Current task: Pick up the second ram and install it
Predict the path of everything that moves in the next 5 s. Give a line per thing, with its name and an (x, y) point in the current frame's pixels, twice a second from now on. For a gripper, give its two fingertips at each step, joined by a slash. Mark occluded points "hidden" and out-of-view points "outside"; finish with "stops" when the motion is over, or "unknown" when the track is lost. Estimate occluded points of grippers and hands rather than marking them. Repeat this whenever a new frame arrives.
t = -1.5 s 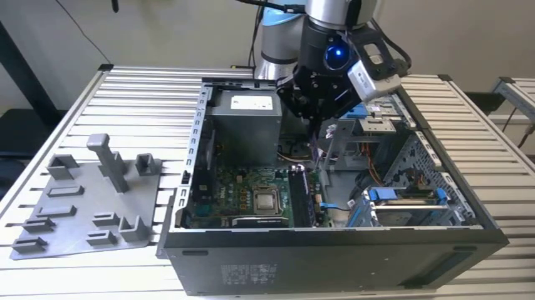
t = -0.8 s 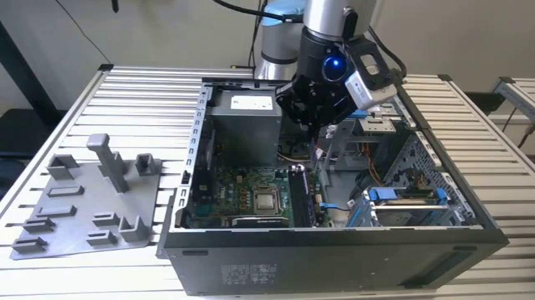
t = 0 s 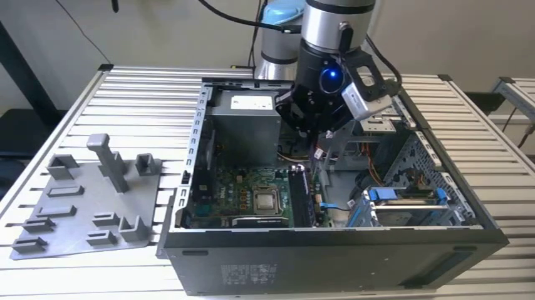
RAM stick: (312, 161) (311, 165) (309, 168) (308, 172) (308, 175) (308, 176) (307, 178) (306, 181) (306, 184) (305, 186) (304, 188)
gripper: (311, 146)/(308, 146) (310, 150)/(307, 150) (309, 153)/(306, 153) (308, 157)/(305, 157) (307, 160)/(305, 160) (307, 160)/(305, 160) (306, 163)/(304, 163) (305, 167)/(303, 167) (305, 170)/(302, 170) (303, 172)/(301, 172) (302, 176)/(300, 176)

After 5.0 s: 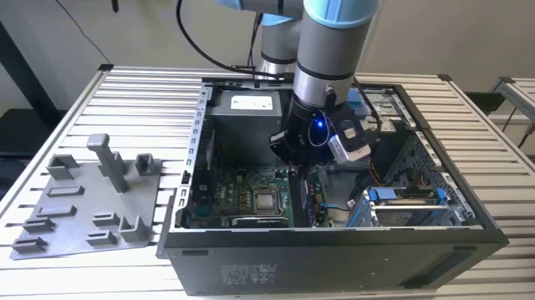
gripper: (302, 176)/(300, 176) (301, 179)/(299, 179) (301, 182)/(299, 182) (300, 185)/(297, 185) (299, 187)/(296, 187) (298, 188)/(296, 188) (298, 188)/(296, 188) (298, 188)/(296, 188) (298, 188)/(296, 188) stops

